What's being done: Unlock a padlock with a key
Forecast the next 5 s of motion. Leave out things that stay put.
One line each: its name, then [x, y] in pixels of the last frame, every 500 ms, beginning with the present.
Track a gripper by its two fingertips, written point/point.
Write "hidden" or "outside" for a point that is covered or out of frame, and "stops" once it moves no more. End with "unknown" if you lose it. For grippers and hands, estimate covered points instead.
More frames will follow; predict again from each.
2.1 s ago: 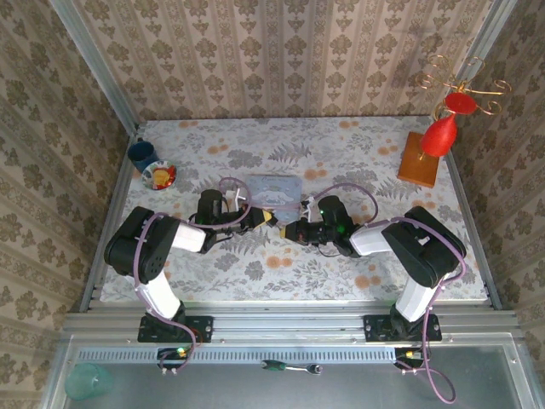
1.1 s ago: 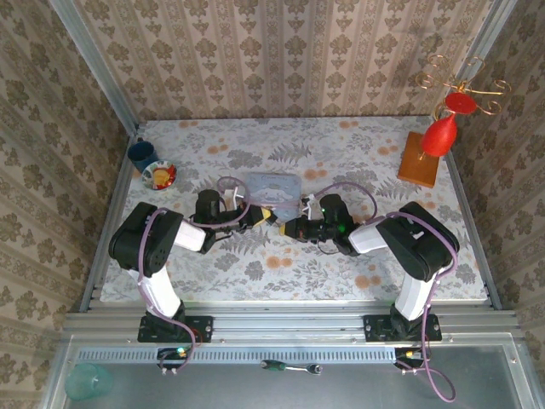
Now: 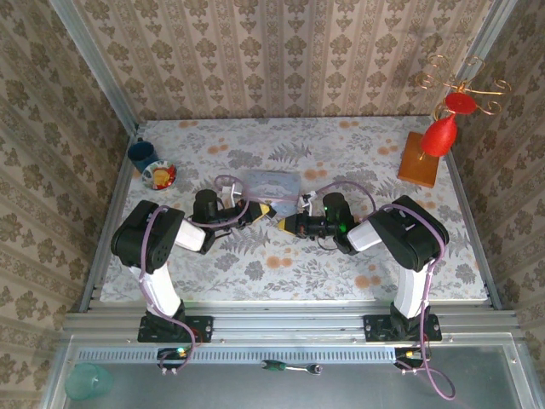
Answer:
light blue box with pink trim: [272, 193] [272, 193] [273, 193] [275, 192] [277, 191] [280, 189] [281, 188] [283, 187] [284, 187] stops
small dark padlock: [271, 211] [272, 210] [272, 210] [274, 208] [277, 205] [280, 203] [281, 202] [282, 202] [283, 201] [283, 201] [287, 208]
small metal key: [277, 222] [278, 220] [278, 219] [280, 217] [283, 214] [285, 212] [286, 212] [288, 211] [289, 210] [289, 210] [293, 218]
robot's left gripper: [269, 207]/[269, 206] [269, 205]/[269, 205] [269, 205]/[270, 205] [270, 205]/[271, 205] [274, 202]/[275, 201] [277, 200]/[278, 199] [279, 199]/[279, 199] [280, 199]/[280, 198] [281, 198]/[281, 198] [281, 198]/[281, 198] [285, 209]/[286, 208]
robot's right gripper: [279, 222]/[280, 222] [280, 220]/[280, 220] [281, 219]/[282, 219] [282, 218]/[282, 218] [283, 216]/[283, 216] [288, 212]/[288, 213] [289, 212]/[289, 212] [290, 211]/[290, 211] [290, 211]/[290, 211] [290, 210]/[290, 211] [292, 223]/[293, 223]

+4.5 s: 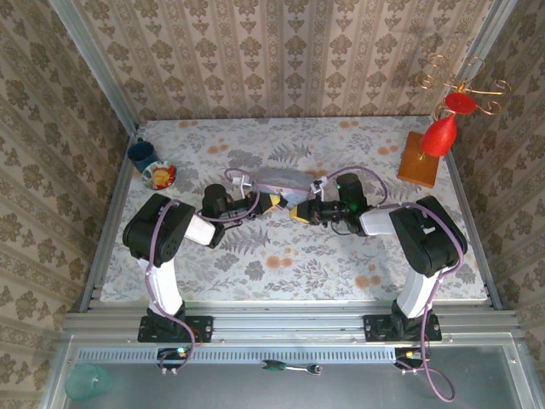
light blue box with pink trim: [284, 187] [286, 191] [289, 194] [290, 196] stops
small dark padlock: [283, 201] [287, 208] [292, 215] [293, 216] [294, 218] [294, 219] [293, 220] [292, 221] [291, 222] [286, 221] [286, 217]
small metal key: [289, 210] [293, 218] [296, 226] [298, 226] [301, 227] [301, 227] [300, 228] [299, 230] [298, 230] stops
robot's left gripper: [281, 198]/[281, 198] [285, 209]/[285, 208] [291, 212]/[292, 211] [292, 213]/[293, 213] [293, 215]/[294, 215] [294, 214]/[294, 214] [293, 215]/[293, 215] [291, 217]/[291, 217] [289, 217]/[290, 217] [284, 216]/[284, 215] [284, 212]/[284, 212]
robot's right gripper: [290, 210]/[290, 211] [292, 223]/[293, 223] [296, 227]/[296, 228] [299, 227]/[299, 228] [304, 227]/[304, 227] [303, 226]/[303, 226] [302, 228]/[302, 228] [302, 230]/[302, 230] [301, 229]/[301, 229] [301, 227]/[302, 227] [297, 229]/[297, 230]

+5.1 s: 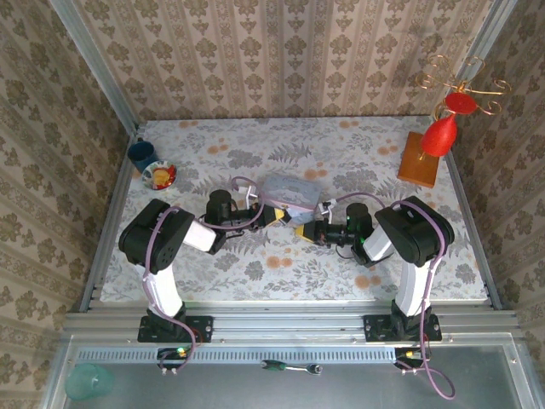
small dark padlock: [286, 216] [286, 217] [286, 218] [287, 219] [290, 217] [290, 214] [290, 210] [291, 209] [292, 209] stops
small metal key: [294, 228] [294, 227] [294, 227] [295, 227] [297, 224] [298, 222] [296, 219] [297, 217] [300, 213] [303, 209] [303, 207]
robot's left gripper: [284, 212]/[284, 211] [283, 214]/[283, 214] [284, 214]/[284, 214] [286, 215]/[286, 215] [288, 214]/[288, 214] [287, 210]/[288, 210] [288, 207]/[289, 207] [289, 206]/[289, 206] [291, 206]/[291, 206] stops
robot's right gripper: [297, 228]/[297, 229] [296, 227]/[297, 227] [297, 227]/[297, 227] [297, 227]/[297, 227] [301, 224]/[301, 224] [298, 220]/[298, 221] [299, 217]/[299, 217] [298, 215]/[298, 216] [302, 212]/[302, 213] [304, 207]/[304, 208] [306, 204]/[306, 204]

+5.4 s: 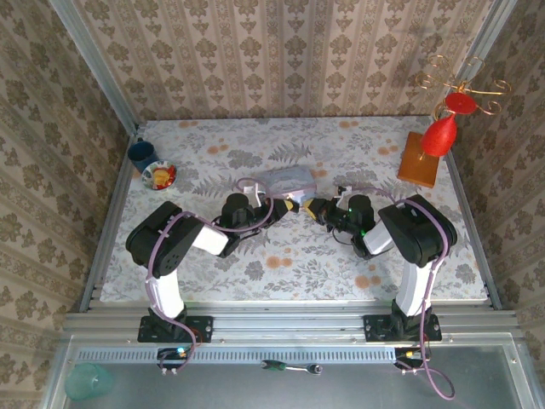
light blue box with pink trim: [288, 187] [291, 189] [292, 198] [291, 201] [292, 203] [293, 203] [294, 203] [292, 204] [293, 202] stops
small dark padlock: [295, 206] [296, 208] [294, 221] [290, 227] [290, 227] [293, 223] [295, 222] [295, 221] [295, 219] stops
small metal key: [303, 206] [306, 210] [304, 223] [298, 230] [296, 233] [300, 233] [302, 233] [299, 236] [300, 236] [302, 234] [303, 232]
robot's left gripper: [293, 203]/[294, 203] [295, 205]/[295, 205] [294, 218]/[295, 217] [288, 225]/[294, 222] [289, 226]/[293, 223] [296, 219]/[298, 217] [297, 218]/[298, 217] [297, 220]/[298, 218] [298, 218]/[300, 216] [301, 214]/[302, 213] [301, 213]/[302, 212]
robot's right gripper: [305, 201]/[305, 202] [308, 205]/[308, 205] [308, 220]/[308, 221] [300, 229]/[300, 230] [299, 233]/[299, 233] [304, 230]/[304, 231] [306, 232]/[306, 232] [301, 238]/[302, 238] [302, 236]/[302, 237] [306, 232]/[306, 232] [306, 230]/[307, 230]

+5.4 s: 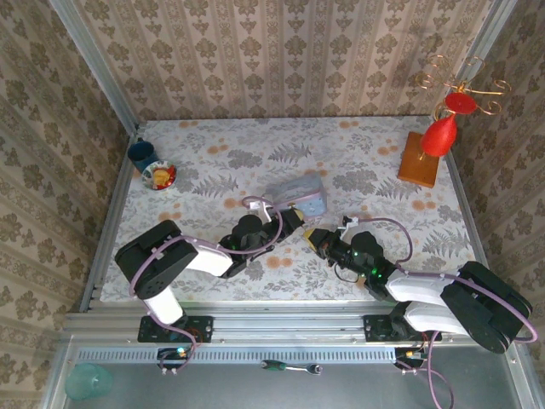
light blue box with pink trim: [296, 199] [296, 197] [294, 195] [296, 194] [300, 193] [300, 195] [299, 192] [306, 193] stops
small dark padlock: [299, 216] [299, 216] [299, 214] [300, 212] [303, 213] [303, 213] [304, 211] [310, 214] stops
robot's left gripper: [302, 213]/[303, 212] [304, 213]/[305, 211] [301, 211]/[302, 210] [303, 208]/[304, 207] [306, 210]/[308, 208] [306, 211]/[308, 210] [307, 209]/[309, 207] [313, 210]/[314, 209] stops
robot's right gripper: [307, 229]/[307, 230] [308, 229]/[308, 229] [305, 228]/[305, 228] [307, 224]/[307, 225] [315, 224]/[315, 224] [313, 226]/[313, 226] [312, 224]/[312, 224] [307, 226]/[307, 227] [309, 229]/[309, 230] [312, 228]/[312, 229] [319, 227]/[319, 227]

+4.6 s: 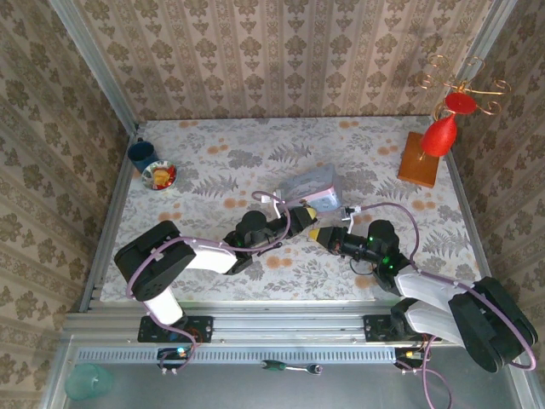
light blue box with pink trim: [310, 190] [310, 194] [308, 192] [309, 190] [308, 195] [301, 197] [294, 194] [290, 189] stops
small dark padlock: [313, 215] [310, 216] [309, 213] [310, 212] [308, 216] [302, 216] [296, 212] [292, 207] stops
small metal key: [309, 232] [316, 229] [314, 226] [314, 224] [314, 227] [307, 226] [301, 224] [297, 220] [297, 217] [296, 216] [297, 220]
robot's left gripper: [315, 211]/[316, 210] [313, 213]/[314, 212] [313, 210]/[314, 209] [315, 208]/[316, 207] [311, 212]/[313, 211] [303, 213]/[304, 212] [297, 206]/[298, 205] [288, 193]/[289, 192] [286, 189]/[286, 188] [296, 200]/[296, 199] [294, 202]/[295, 200]
robot's right gripper: [312, 229]/[312, 229] [319, 226]/[319, 226] [317, 224]/[317, 224] [317, 222]/[317, 222] [317, 224]/[317, 224] [309, 228]/[309, 229] [304, 222]/[304, 222] [300, 223]/[300, 223] [302, 214]/[302, 214] [301, 211]/[301, 211] [302, 218]/[303, 218]

